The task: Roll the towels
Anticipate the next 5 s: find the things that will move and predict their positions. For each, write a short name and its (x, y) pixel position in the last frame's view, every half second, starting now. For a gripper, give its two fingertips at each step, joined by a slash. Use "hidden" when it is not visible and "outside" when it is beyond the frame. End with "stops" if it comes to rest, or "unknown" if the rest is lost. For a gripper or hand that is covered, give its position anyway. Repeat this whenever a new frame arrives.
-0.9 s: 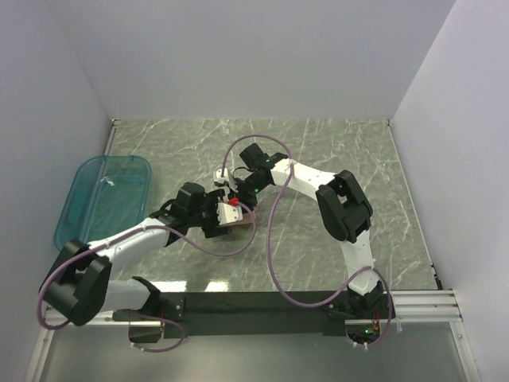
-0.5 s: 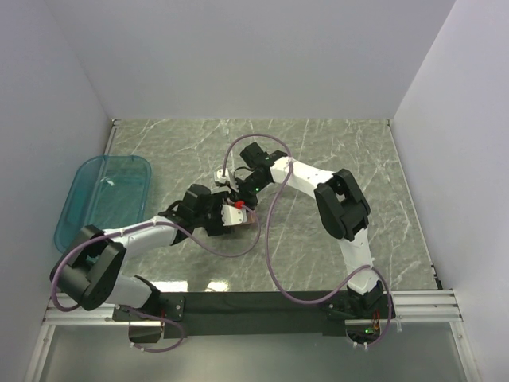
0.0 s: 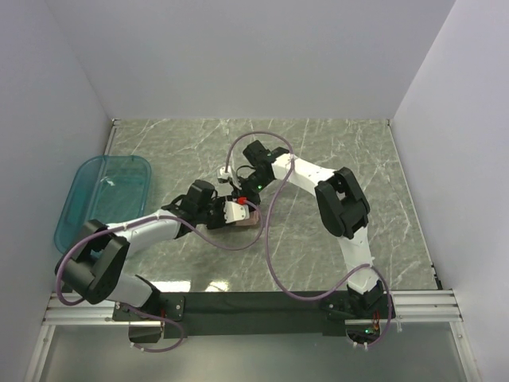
rolled pink towel: (234, 217) (238, 216) (237, 213) (216, 207) (149, 173) (111, 186) (115, 196) (125, 196) (129, 194) stops
robot's left gripper: (226, 210)/(228, 221) (231, 209)/(233, 219) (231, 210)/(234, 221) (209, 204)/(216, 210) (124, 166)/(137, 165) (97, 195)/(110, 193) (102, 198)/(115, 197) (118, 198)/(130, 197) (124, 196)/(135, 194) (125, 195)/(137, 193) (122, 195)/(140, 192)
robot's right gripper: (238, 217)/(237, 210) (251, 207)/(253, 199) (276, 191)/(284, 184) (285, 183)/(295, 177) (288, 182)/(299, 176) (285, 181)/(297, 176) (285, 184)/(297, 179) (286, 187)/(297, 183) (286, 188)/(297, 185) stops

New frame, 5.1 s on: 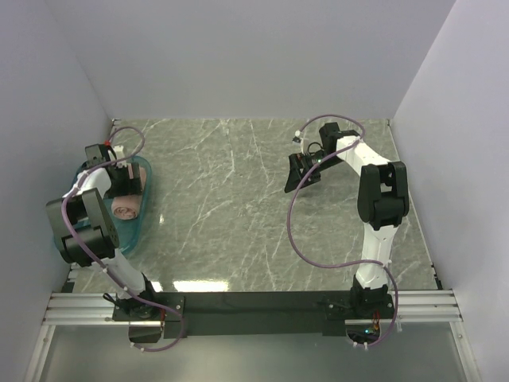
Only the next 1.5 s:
robot's left gripper: (120, 196)/(142, 192) (116, 194)/(141, 190) (94, 159)/(123, 157) (150, 127)/(179, 132)
robot's right gripper: (285, 191)/(296, 188) (285, 192)/(296, 190) (286, 186)/(297, 183) (320, 158)/(336, 153)

